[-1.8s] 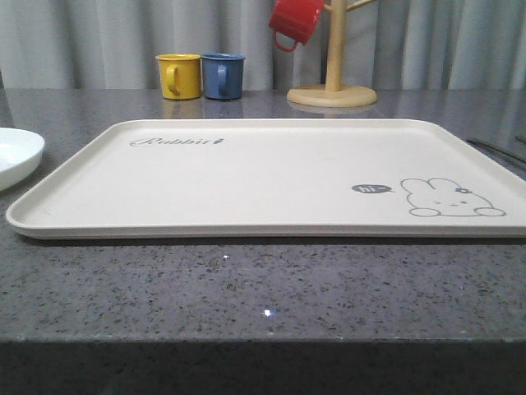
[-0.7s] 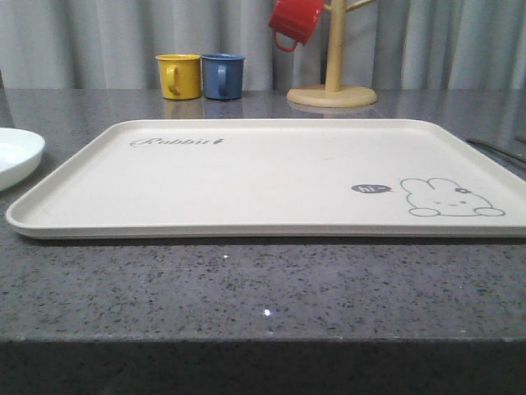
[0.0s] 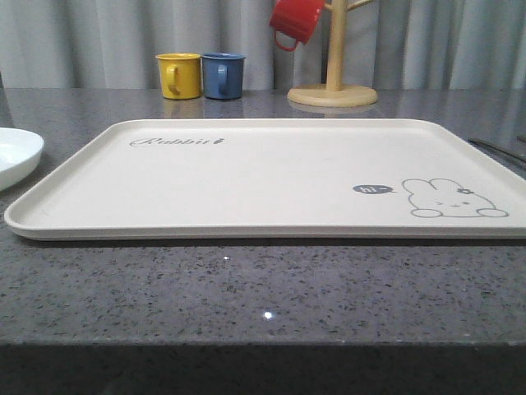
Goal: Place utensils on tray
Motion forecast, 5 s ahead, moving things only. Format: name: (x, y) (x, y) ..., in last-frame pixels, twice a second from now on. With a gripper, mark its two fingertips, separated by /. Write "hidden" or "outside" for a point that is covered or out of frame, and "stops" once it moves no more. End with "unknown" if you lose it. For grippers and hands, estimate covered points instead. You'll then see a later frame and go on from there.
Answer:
white plate: (16, 156) (16, 156) (16, 156) (16, 156) (17, 149) (18, 107) (19, 64) (70, 26) (160, 109) (192, 156) (186, 164)
robot's left gripper: outside outside outside outside outside outside outside outside (264, 119)/(265, 120) (258, 141)/(259, 142) (255, 110)/(278, 119)

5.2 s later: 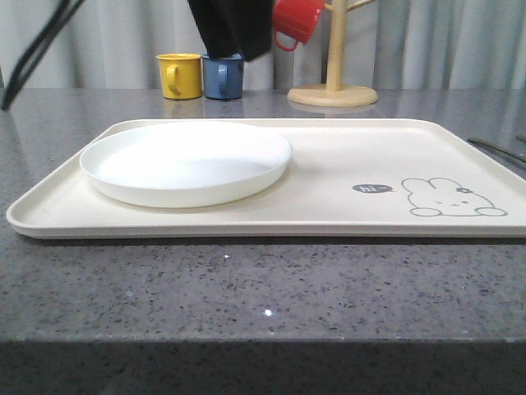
metal fork: (501, 151) (501, 151) (501, 151) (501, 151) (501, 151) (501, 151) (501, 151) (499, 143) (466, 138) (394, 152) (345, 165)
robot's left gripper: (237, 32)/(248, 34) outside outside outside stops
robot's right gripper: outside outside outside outside outside outside (517, 146)/outside outside outside (366, 105)/(375, 106) (329, 151)/(336, 152)

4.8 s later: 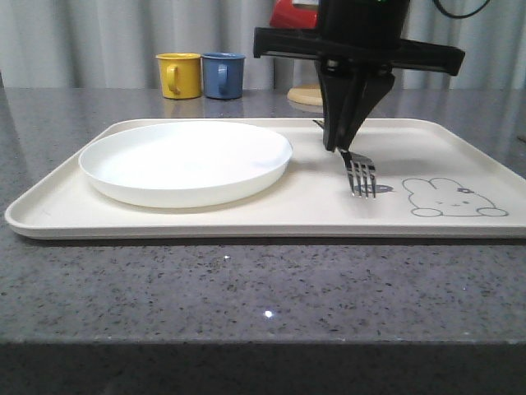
metal fork: (349, 160) (338, 172) stops
pair of metal chopsticks: (521, 140) (521, 140) (521, 140) (521, 140) (521, 140) (521, 140) hidden (457, 109) (429, 147) (404, 179) (404, 179)
robot's right gripper: (335, 139)/(343, 140) (326, 152)/(336, 153) (317, 133)/(359, 137) (425, 11)/(469, 9) outside outside outside (511, 82)/outside (406, 167)/(422, 169) (399, 171)/(416, 173) (404, 84)/(449, 83)

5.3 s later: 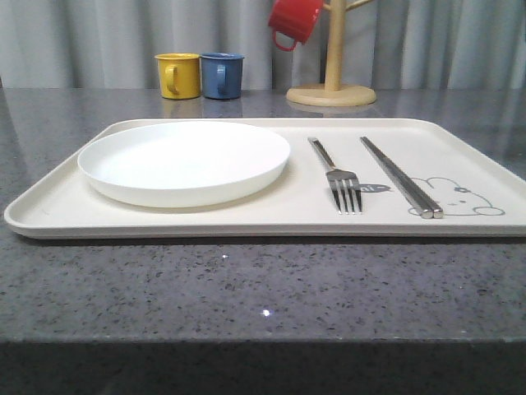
metal spoon: hidden hidden hidden hidden (479, 136) (477, 155) (475, 171) (476, 176) stops
robot's right gripper: outside outside outside outside (489, 77)/(498, 78) (450, 150)/(458, 151) (458, 153)/(467, 153) (452, 159)/(471, 160) (432, 65)/(476, 68) outside outside

